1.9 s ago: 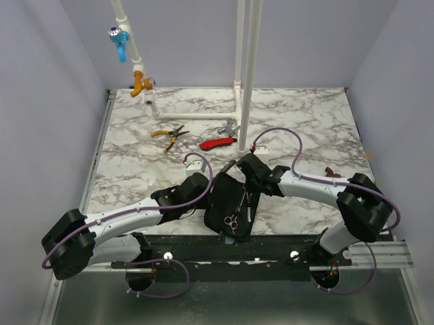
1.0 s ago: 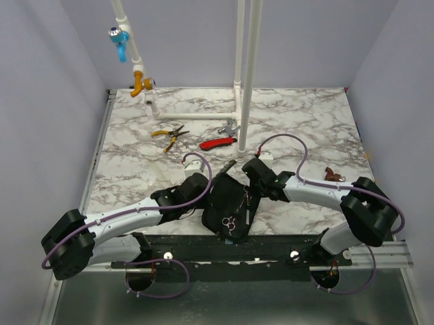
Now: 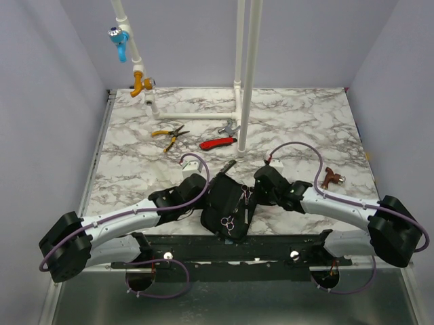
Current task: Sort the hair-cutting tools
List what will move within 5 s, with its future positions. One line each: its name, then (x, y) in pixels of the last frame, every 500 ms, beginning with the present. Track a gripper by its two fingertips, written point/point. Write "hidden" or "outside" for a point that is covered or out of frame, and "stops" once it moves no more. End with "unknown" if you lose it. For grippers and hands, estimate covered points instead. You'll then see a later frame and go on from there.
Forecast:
silver thinning shears: (247, 203) (242, 202) (239, 200) (236, 198) stops
robot's right gripper: (252, 197)/(259, 198) (252, 204)/(254, 204) (247, 198)/(247, 198) (244, 191)/(248, 190) (233, 189)/(239, 188) (231, 187)/(234, 187) (236, 187)/(236, 187) (239, 188)/(243, 187) (229, 185)/(232, 184) (231, 188)/(232, 187) (232, 188)/(232, 188)

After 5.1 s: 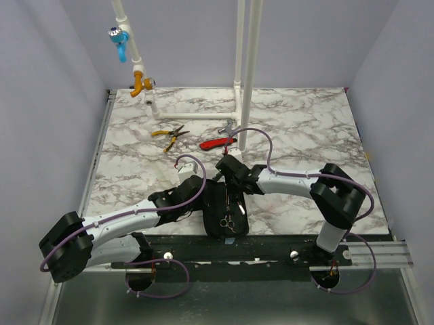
robot's right gripper: (232, 188)/(232, 188) (234, 189)/(234, 189) (237, 187)/(237, 187) (238, 186)/(238, 186) (241, 191)/(241, 191) (234, 191)/(240, 189) (235, 191)/(237, 190) (237, 190)/(238, 190) (240, 188)/(241, 188) (238, 192)/(239, 192) (238, 198)/(239, 197)

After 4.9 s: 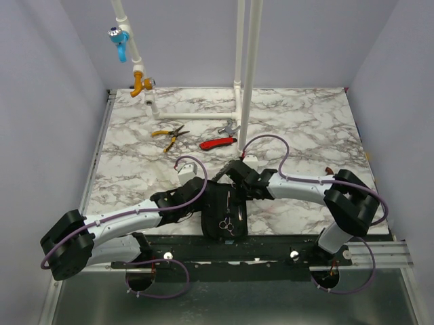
robot's right gripper: (238, 197)/(239, 197) (237, 199)/(239, 199) (235, 201)/(244, 200) (232, 184)/(236, 184) (233, 183)/(236, 182) (234, 183)/(236, 183) (235, 184)/(236, 184) (237, 185)/(237, 185) (236, 190)/(236, 190) (239, 195)/(239, 195) (228, 187)/(234, 186)

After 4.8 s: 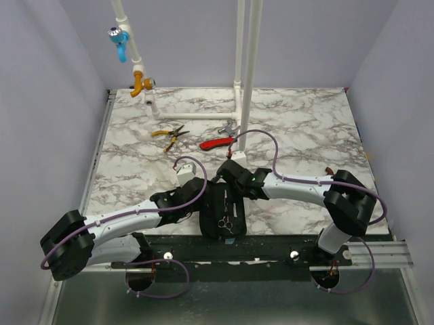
silver hair scissors: (226, 211) (226, 211) (226, 211) (226, 211) (226, 211) (226, 211) (226, 211) (225, 212) (224, 214) (220, 217) (219, 218)
silver thinning shears: (234, 198) (234, 198) (233, 198) (233, 198) (234, 199) (235, 201) (235, 202) (234, 203) (234, 206) (232, 211) (231, 214)
robot's right gripper: (233, 191)/(238, 190) (228, 190)/(232, 188) (230, 189)/(233, 188) (232, 189)/(232, 189) (233, 192)/(233, 192) (233, 194)/(233, 194) (232, 195)/(232, 195) (232, 197)/(232, 197) (231, 202)/(231, 202) (231, 204)/(231, 204) (230, 209)/(230, 209)

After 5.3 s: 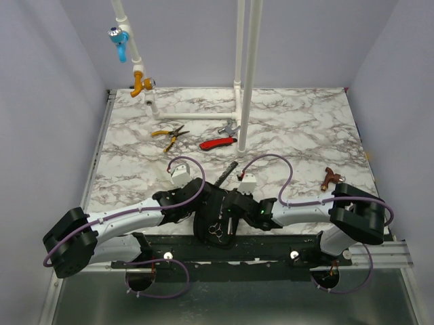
silver thinning shears: (231, 215) (229, 221) (227, 218) (227, 209) (228, 200) stops
robot's left gripper: (200, 199)/(200, 199) (200, 199)/(200, 199) (201, 198)/(201, 198) (197, 195)/(197, 195) (197, 194)/(197, 194) (196, 195)/(196, 195) (196, 195)/(196, 195) (194, 197)/(201, 193) (196, 195)/(203, 192) (204, 188)/(208, 187) (205, 189)/(205, 189)
robot's right gripper: (230, 209)/(230, 209) (229, 215)/(229, 215) (225, 218)/(230, 217) (233, 217)/(242, 216) (239, 203)/(247, 202) (224, 196)/(232, 194) (225, 192)/(228, 191) stops

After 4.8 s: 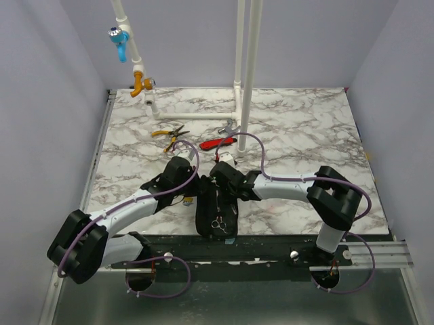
robot's left gripper: (207, 188)/(207, 188) (200, 191)/(200, 191) (197, 192)/(197, 192) (197, 192)/(197, 192) (197, 192)/(197, 192) (197, 192)/(197, 192) (196, 191)/(196, 191) (194, 192)/(194, 192) (200, 191)/(200, 191) (216, 191)/(216, 191) (208, 193)/(209, 193)
robot's right gripper: (226, 192)/(226, 192) (223, 193)/(229, 192) (220, 189)/(226, 187) (219, 187)/(223, 186) (219, 188)/(224, 186) (221, 187)/(221, 187) (223, 189)/(223, 189) (228, 192)/(233, 191) (233, 187)/(241, 186) (255, 190)/(265, 190) (232, 170)/(240, 170)

